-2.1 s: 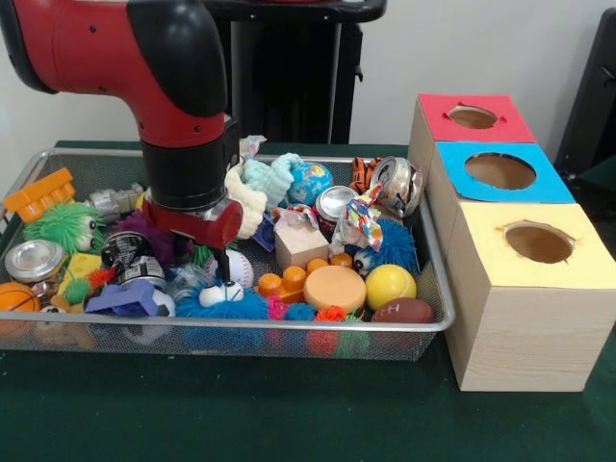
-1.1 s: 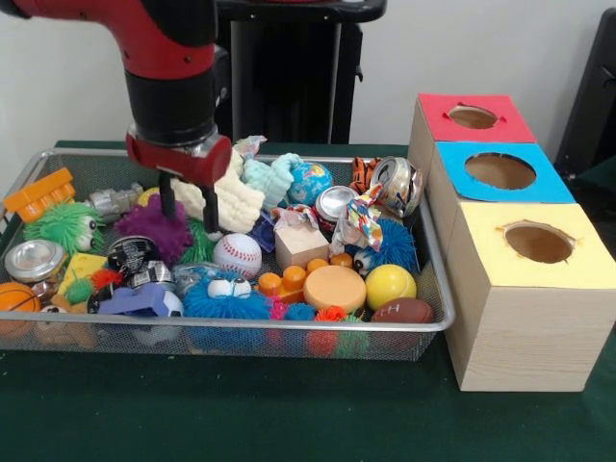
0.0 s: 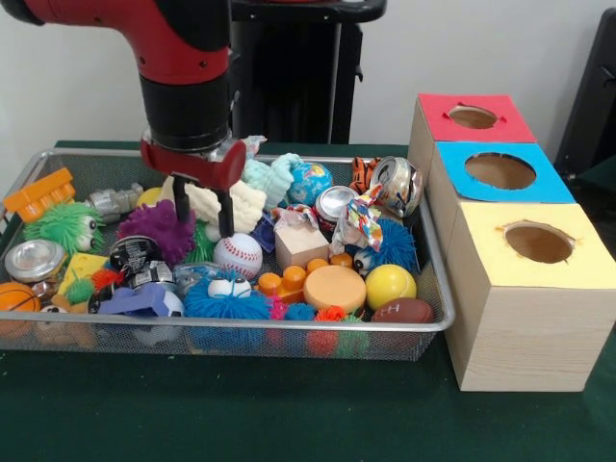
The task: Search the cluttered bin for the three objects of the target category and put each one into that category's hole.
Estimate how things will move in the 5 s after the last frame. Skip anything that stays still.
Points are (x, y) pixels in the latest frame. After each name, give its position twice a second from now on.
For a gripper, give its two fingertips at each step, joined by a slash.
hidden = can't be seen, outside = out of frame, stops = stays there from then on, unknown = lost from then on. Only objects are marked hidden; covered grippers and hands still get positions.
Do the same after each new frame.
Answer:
crumpled clear and blue plastic wrapper: (194, 279) (194, 279) (195, 282) (200, 288) (211, 284) (215, 281) (221, 278) (225, 272) (230, 242) (235, 221) (239, 209)
blue puffer ball with eyes: (227, 309) (227, 309) (225, 313) (228, 317) (232, 318) (235, 319) (231, 318) (231, 315) (226, 290) (227, 273) (231, 262)
white baseball: (238, 257) (238, 257) (239, 256) (252, 254) (257, 256) (257, 255) (255, 251) (259, 253) (259, 251) (251, 249) (251, 248)
cream knitted cloth: (216, 195) (214, 195) (215, 194) (216, 193) (216, 195) (215, 195) (213, 190) (211, 187) (209, 185) (208, 183) (206, 180)
gripper: (216, 235)/(185, 225) (223, 256)/(192, 247) (205, 284)/(174, 274) (210, 298)/(180, 288) (221, 306)/(191, 296) (226, 303)/(195, 293) (219, 302)/(207, 299) (216, 294)/(216, 294) (221, 260)/(221, 260) (227, 233)/(227, 233) (230, 223)/(230, 223)

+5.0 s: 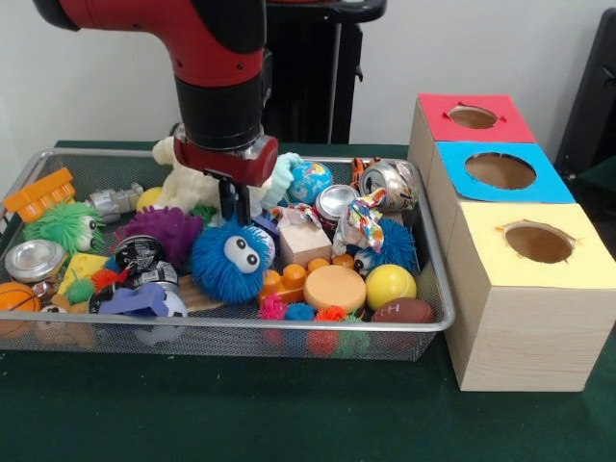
crumpled clear and blue plastic wrapper: (240, 208) (248, 166) (257, 160) (269, 176) (287, 188) (279, 210) (282, 218) (275, 213) (276, 216) (280, 214) (286, 213)
blue puffer ball with eyes: (231, 261) (242, 217) (252, 213) (268, 234) (303, 244) (270, 274) (222, 296) stops
gripper: (230, 224)/(230, 224) (237, 180)/(236, 180) (243, 164)/(242, 164) (261, 192)/(261, 192) (301, 200)/(288, 197) (324, 199)/(290, 191) (311, 217)/(278, 210) (274, 229)/(242, 220) (235, 220)/(205, 211) (245, 205)/(215, 197) (265, 200)/(233, 193)

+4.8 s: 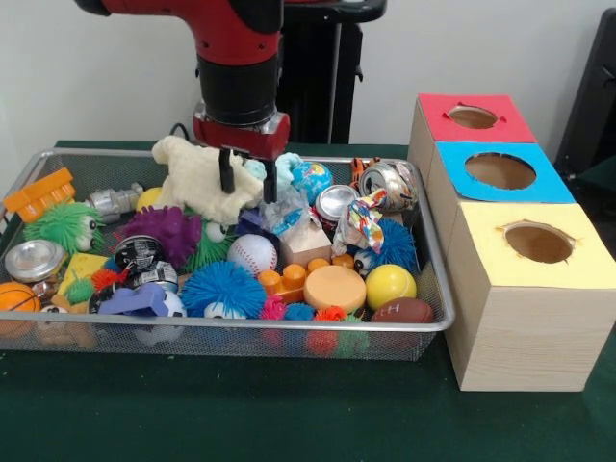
crumpled clear and blue plastic wrapper: (287, 212) (284, 215) (281, 218) (283, 218) (287, 218) (284, 229) (281, 238) (282, 227) (289, 180) (298, 134) (373, 116)
gripper: (260, 200)/(229, 193) (269, 195)/(236, 189) (276, 190)/(242, 185) (292, 198)/(258, 193) (305, 204)/(272, 201) (290, 227)/(258, 223) (276, 237)/(258, 236) (278, 230)/(259, 228) (283, 178)/(264, 175) (293, 126)/(273, 123) (354, 110)/(333, 107)

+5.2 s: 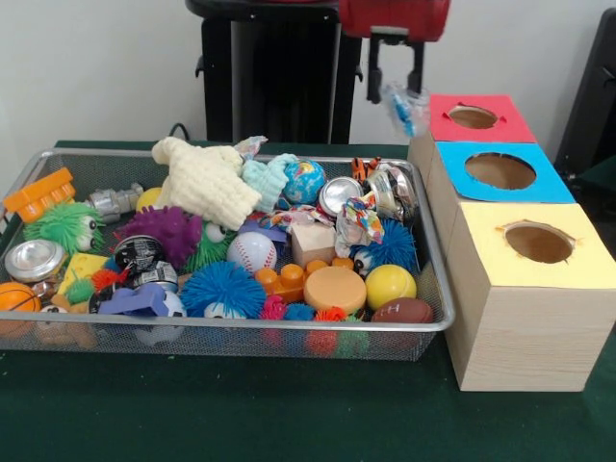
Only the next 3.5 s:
crumpled clear and blue plastic wrapper: (406, 110) (483, 103) (483, 129) (475, 153) (498, 147) (494, 174) hidden hidden
gripper: (413, 103)/(391, 101) (479, 98)/(457, 98) (466, 134)/(446, 132) (468, 153)/(447, 151) (490, 145)/(470, 143) (506, 142)/(470, 138) (495, 143)/(459, 137) (478, 152)/(443, 145)

